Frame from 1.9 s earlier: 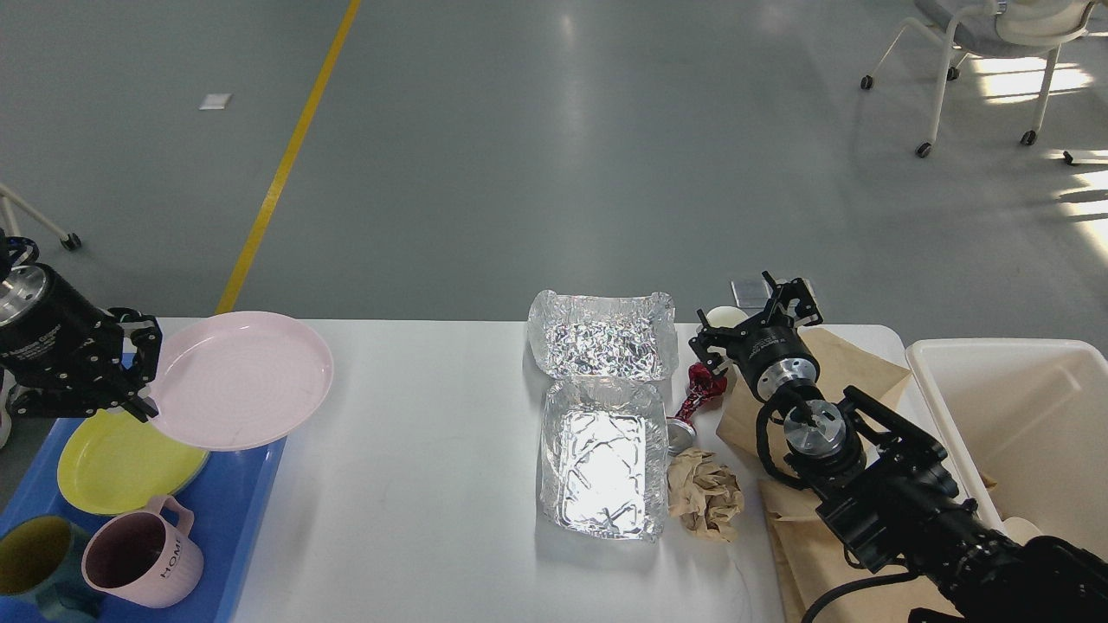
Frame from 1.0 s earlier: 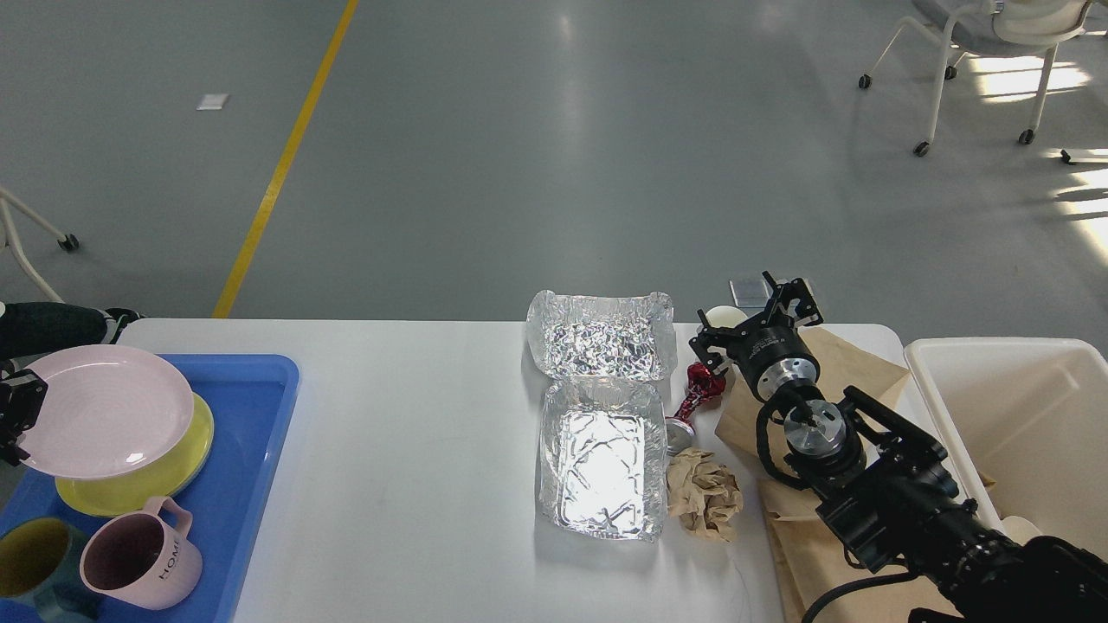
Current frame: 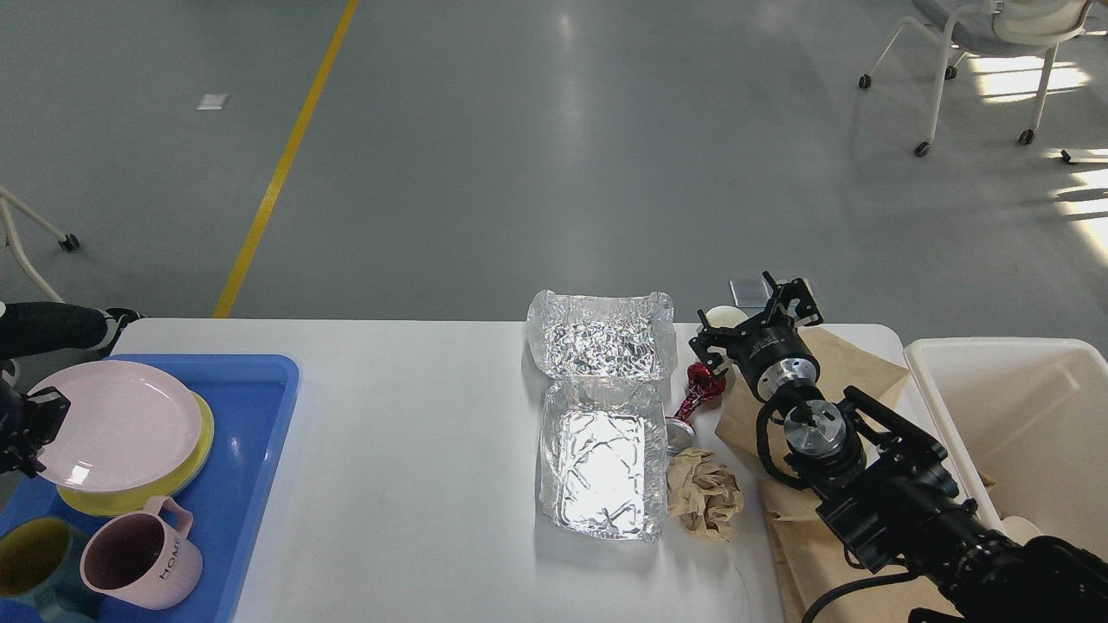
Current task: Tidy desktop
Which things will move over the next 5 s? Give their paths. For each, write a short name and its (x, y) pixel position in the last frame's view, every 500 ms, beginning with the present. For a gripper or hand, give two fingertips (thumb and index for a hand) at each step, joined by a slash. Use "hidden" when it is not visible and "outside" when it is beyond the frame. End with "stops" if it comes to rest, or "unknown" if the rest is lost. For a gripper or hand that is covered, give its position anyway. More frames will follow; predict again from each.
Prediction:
pink plate: (114, 426) (135, 446) stops
robot's left gripper: (27, 465)/(18, 471) (44, 432)/outside outside outside outside outside outside/(33, 164) (81, 160)/(151, 210) (143, 188)/(209, 232) (194, 197)/(256, 240) (187, 212)/(258, 246)

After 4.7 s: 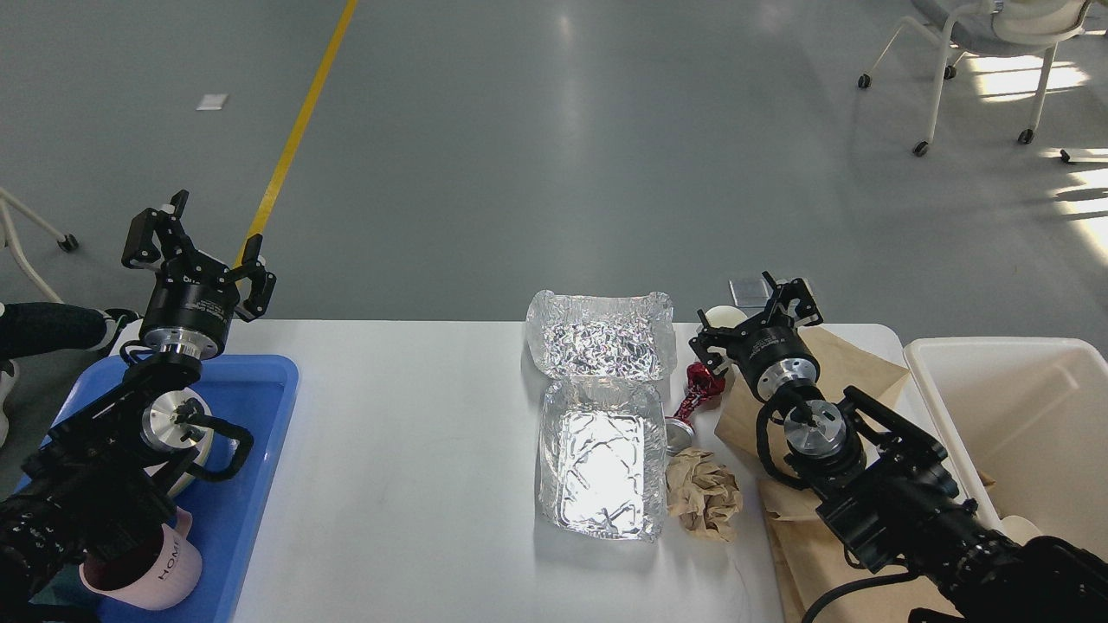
robot's right gripper: (765, 275)/(707, 309) (765, 275)/(707, 309) (765, 275)/(707, 309) (765, 275)/(707, 309) (767, 259)/(708, 294) (796, 254)/(736, 289) (802, 262)/(742, 296) (826, 257)/(764, 291) (871, 215)/(805, 251) (913, 142)/(841, 185) (788, 135)/(789, 202)

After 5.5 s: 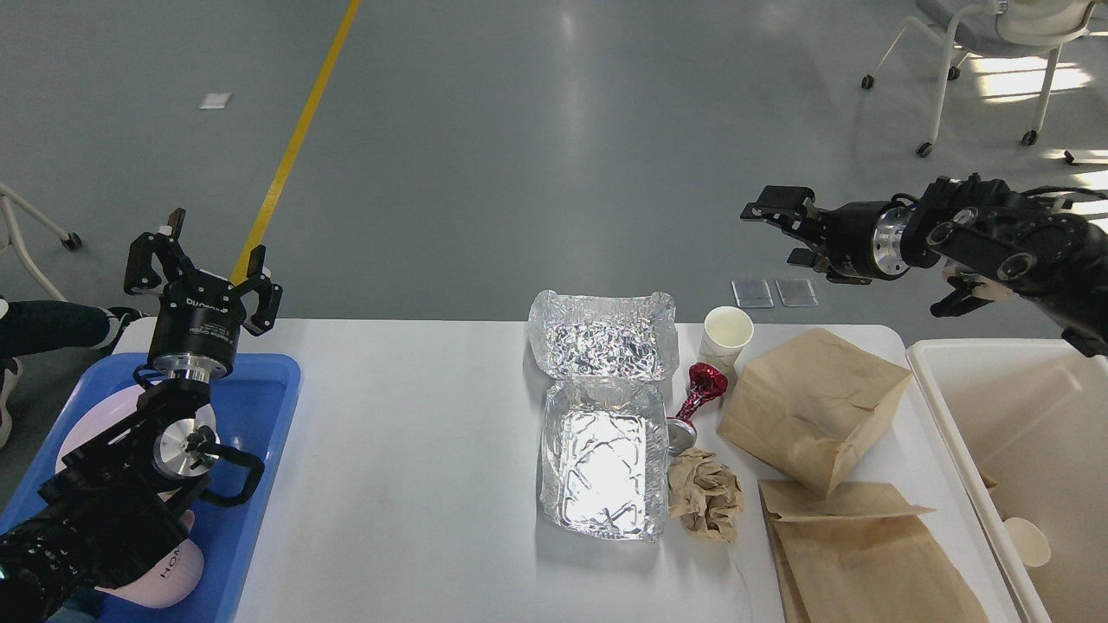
rectangular foil tray: (602, 459) (602, 459) (602, 459) (602, 459) (602, 459) (602, 459) (602, 459) (602, 459) (598, 459) (595, 427) (672, 214)
robot's right gripper: (742, 212)/(786, 252) (727, 311)/(792, 317) (701, 294)/(765, 312) (704, 320)/(773, 339) (693, 336)/(763, 353) (661, 400)/(721, 414) (643, 415)/(694, 430) (636, 432)/(664, 439) (651, 446)/(651, 446) (633, 427)/(633, 427) (720, 189)/(720, 189)

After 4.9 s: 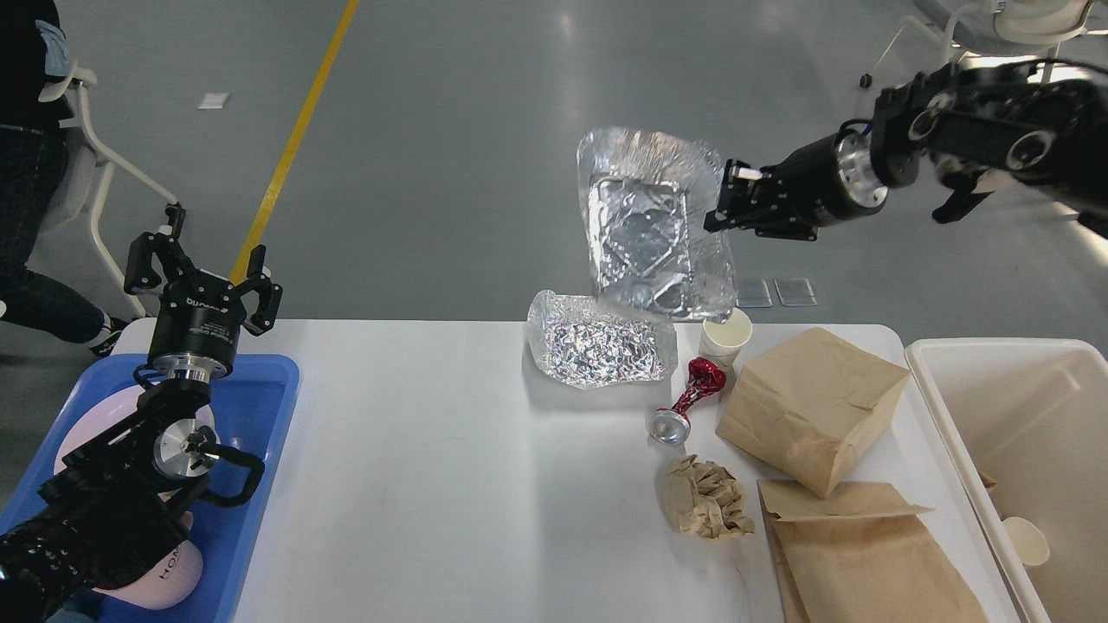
rectangular foil tray: (654, 223) (826, 134) (1010, 280) hidden hidden hidden hidden hidden hidden hidden hidden
robot's right gripper: (706, 215)/(706, 215) (865, 139)/(865, 139) (1085, 287)/(1085, 287) outside (1070, 341)/outside (880, 215)/(948, 241) (683, 207)/(757, 217) (667, 246)/(755, 242) (686, 274)/(764, 282) (728, 311)/(794, 331) (668, 310)/(723, 344)

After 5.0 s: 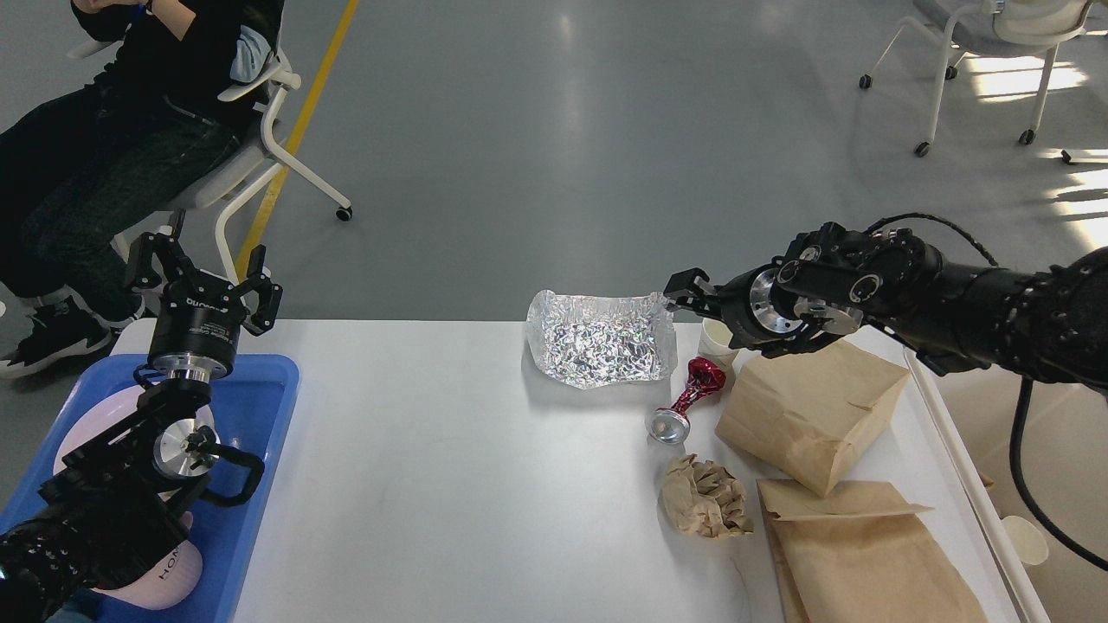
crinkled foil tray: (601, 339) (601, 339) (601, 339) (601, 339) (602, 339) (608, 340) (609, 343) (629, 276) (674, 184) (746, 124) (1015, 270)
robot's right gripper: (671, 305)/(727, 339) (652, 348)/(697, 390) (658, 362)/(687, 392) (662, 365)/(681, 385) (664, 370)/(678, 385) (667, 381)/(674, 389) (669, 380)/(674, 385) (652, 355)/(652, 355) (724, 211)/(724, 211) (828, 154)/(828, 154) outside

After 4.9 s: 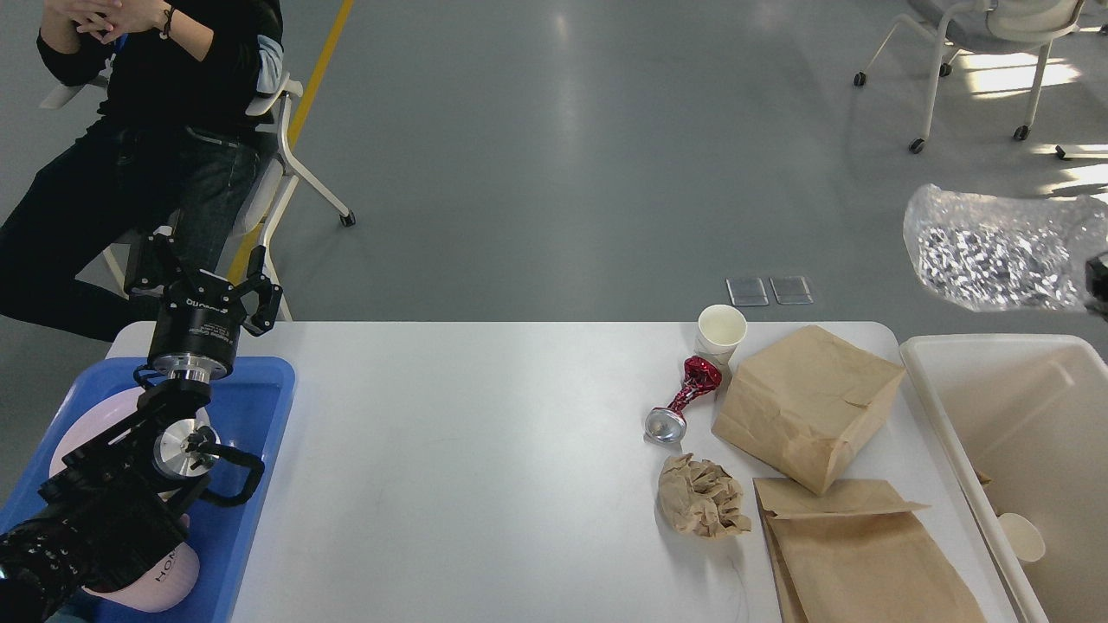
crinkled foil tray: (1006, 249) (1066, 394) (1070, 606) stops
puffy brown paper bag: (812, 407) (812, 407) (812, 407) (812, 407) (812, 407) (812, 407) (812, 407) (827, 416) (868, 382) (926, 281) (977, 266)
hand on the left: (92, 5)/(113, 24) (97, 4)/(118, 21) (92, 5)/(113, 24) (96, 4)/(116, 22) (97, 3)/(119, 22) (95, 3)/(118, 22) (97, 3)/(119, 22) outside (78, 1)/(90, 7) (99, 5)/(124, 22) (103, 5)/(129, 22)
hand on the right: (104, 3)/(80, 26) (109, 2)/(85, 23) (104, 3)/(80, 26) (108, 2)/(84, 23) (109, 2)/(85, 24) (107, 2)/(83, 24) (109, 2)/(87, 24) outside (119, 0)/(99, 7) (113, 2)/(92, 22) (117, 2)/(96, 22)
robot's right gripper: (1080, 289)/(1080, 289) outside outside (932, 245)/(999, 286) (849, 248)/(937, 272) (855, 342)/(928, 373) (848, 395)/(908, 430) (877, 423)/(877, 423) (912, 378)/(912, 378) (983, 229)/(983, 229) (1045, 229)/(1045, 229)

